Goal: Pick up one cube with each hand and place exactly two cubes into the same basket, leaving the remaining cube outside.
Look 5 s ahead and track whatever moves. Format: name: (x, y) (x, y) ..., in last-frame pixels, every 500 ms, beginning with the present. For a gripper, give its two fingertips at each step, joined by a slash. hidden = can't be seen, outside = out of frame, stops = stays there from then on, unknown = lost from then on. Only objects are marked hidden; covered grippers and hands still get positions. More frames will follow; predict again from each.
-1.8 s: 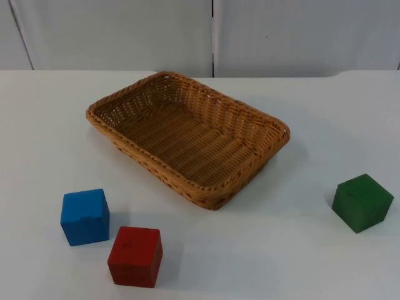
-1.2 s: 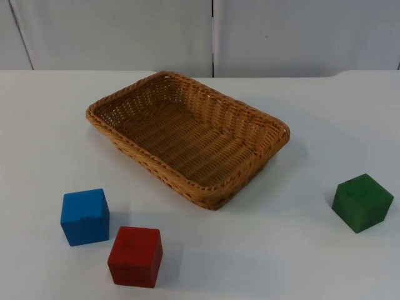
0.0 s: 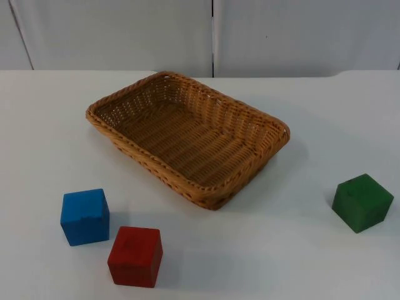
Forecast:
robot's left gripper: outside outside outside outside outside outside outside/(56, 130) (42, 188)/(106, 172) (44, 185)/(108, 173) (41, 213)/(104, 203) (48, 217)/(108, 207)
robot's right gripper: outside outside outside outside outside (395, 147)/outside (379, 165)/outside (358, 174)/outside (350, 196)/(399, 178) (344, 196)/(393, 180) (338, 212)/(385, 196)

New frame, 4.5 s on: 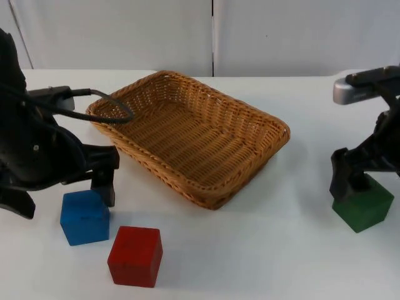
blue cube: (85, 217) (85, 217) (85, 217) (71, 192) (57, 167) (41, 136) (25, 91) (23, 88) (27, 75) (40, 62) (72, 59)
green cube: (362, 203) (362, 203) (362, 203) (374, 176) (386, 149) (399, 112) (399, 64) (399, 65) (399, 66) (387, 77) (340, 90)
robot's left gripper: (41, 213)/(104, 203) (48, 217)/(108, 207) (50, 225)/(109, 216) (63, 224)/(96, 220) (57, 191)/(91, 188) (33, 138)/(70, 136) (10, 88)/(51, 86) (9, 87)/(50, 85) (12, 80)/(52, 79) (25, 54)/(64, 53) (73, 48)/(106, 49)
robot's right gripper: (344, 196)/(393, 180) (338, 212)/(385, 196) (337, 209)/(382, 194) (347, 205)/(372, 197) (355, 181)/(381, 172) (386, 107)/outside outside outside outside (393, 80)/outside (309, 76)/(337, 66)

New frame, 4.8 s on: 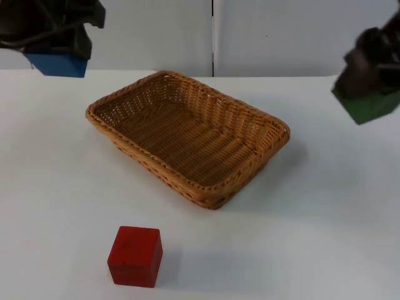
blue cube: (56, 54) (95, 67) (126, 83) (138, 101) (141, 114) (143, 124) (147, 128) (148, 125) stops
green cube: (368, 91) (298, 89) (249, 96) (236, 118) (231, 132) (231, 139) (231, 143) stops
robot's left gripper: (49, 50)/(84, 50) (102, 58)/(131, 60) (122, 80)/(148, 83) (134, 103)/(158, 105) (135, 109)/(159, 110) (136, 123)/(160, 125) (128, 121)/(170, 124) (121, 52)/(169, 54) outside outside outside
robot's right gripper: (350, 90)/(379, 80) (266, 74)/(292, 65) (225, 104)/(249, 94) (214, 119)/(237, 111) (211, 136)/(233, 128) (212, 138)/(234, 131) (209, 141)/(237, 131) (207, 74)/(238, 65) outside outside outside

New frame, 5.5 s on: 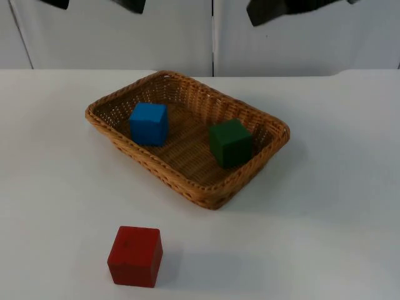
robot's left gripper: outside/(135, 2) (56, 5)/(119, 8) (15, 4)/(86, 10) outside/(50, 3) outside outside outside outside outside outside outside
robot's right gripper: (262, 15)/(300, 6) (286, 36)/(324, 26) (326, 24)/(366, 14) outside outside outside outside outside outside outside outside

